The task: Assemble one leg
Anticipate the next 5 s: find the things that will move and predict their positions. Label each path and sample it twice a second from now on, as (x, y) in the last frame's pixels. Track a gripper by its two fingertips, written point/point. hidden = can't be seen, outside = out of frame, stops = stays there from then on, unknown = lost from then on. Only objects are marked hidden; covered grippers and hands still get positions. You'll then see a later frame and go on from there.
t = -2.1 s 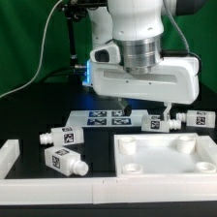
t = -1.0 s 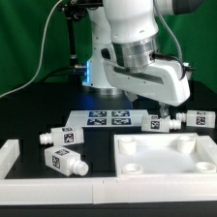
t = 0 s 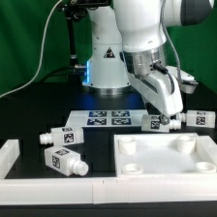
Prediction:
white table leg with tags: (160, 123) (159, 123) (155, 123) (147, 123) (151, 123) (149, 124) (150, 124) (150, 124) (150, 124) (150, 124) hidden
gripper: (151, 110)/(164, 122) (147, 118)/(157, 130) (149, 121)/(154, 127) (136, 123)/(144, 127) (144, 123)/(153, 127) (141, 125)/(151, 128) (142, 126)/(155, 128) (132, 120)/(158, 124) (125, 120)/(148, 126) (128, 121)/(149, 129) (138, 121)/(157, 128)

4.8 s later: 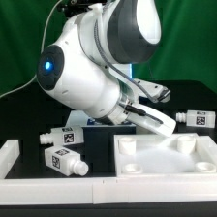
white table leg with tags: hidden hidden (156, 107) (161, 105) (180, 98) (197, 98) (208, 107) (202, 118) (204, 124) (209, 132) (208, 137)
gripper: (137, 120)/(158, 129) (142, 122)/(152, 126) (149, 102)/(160, 104) (153, 100)/(166, 101) (172, 85)/(189, 83) (186, 89)/(204, 86) (199, 95)/outside (197, 108)/(215, 107) (197, 110)/(215, 109) (196, 121)/(215, 120) (201, 125)/outside

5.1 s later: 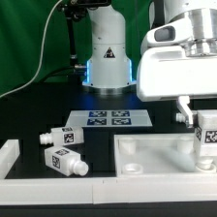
white table leg with tags: (208, 138) (206, 142) (207, 144) (209, 145) (211, 145) (209, 145) (207, 145) (207, 146) (208, 146) stops
gripper: (199, 125)/(215, 124) (196, 131)/(215, 130) (199, 134)/(215, 133) (189, 131)/outside (190, 122)/outside (186, 134)/outside (197, 135)/outside (200, 134)/outside (206, 134)/(215, 141) (206, 134)/outside (197, 134)/outside

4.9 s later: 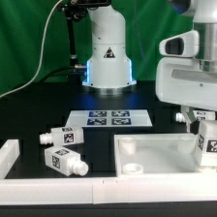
gripper: (199, 133)/outside (192, 136)/outside (203, 137)/outside (204, 137)/outside (202, 137)/(209, 143) (200, 132)/outside (192, 135)/outside (186, 143)/outside (196, 141)/(215, 142) (200, 139)/(213, 144) (203, 138)/(212, 145)

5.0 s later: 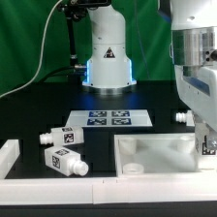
gripper: (203, 138)/(212, 145) (193, 135)/outside (186, 138)/outside (198, 138)/outside (207, 138)/outside (215, 141)/(215, 146) (198, 137)/outside (188, 139)/outside (193, 139)/outside (199, 139)/(214, 143) (205, 138)/(208, 144)

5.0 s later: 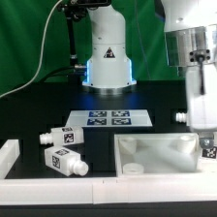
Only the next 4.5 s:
white table leg with tags: (209, 150) (210, 150) (206, 149) (206, 149) (206, 149) (207, 149) (207, 150) (205, 150) (202, 150) (202, 150)
gripper: (205, 138)/(208, 144) (211, 138)/(208, 144) (211, 136)/(207, 146) (208, 134)/outside (193, 136)/outside (198, 140)/(215, 144) (201, 138)/(210, 145) (205, 138)/(204, 145) (204, 136)/(202, 146) (205, 99)/(205, 107)

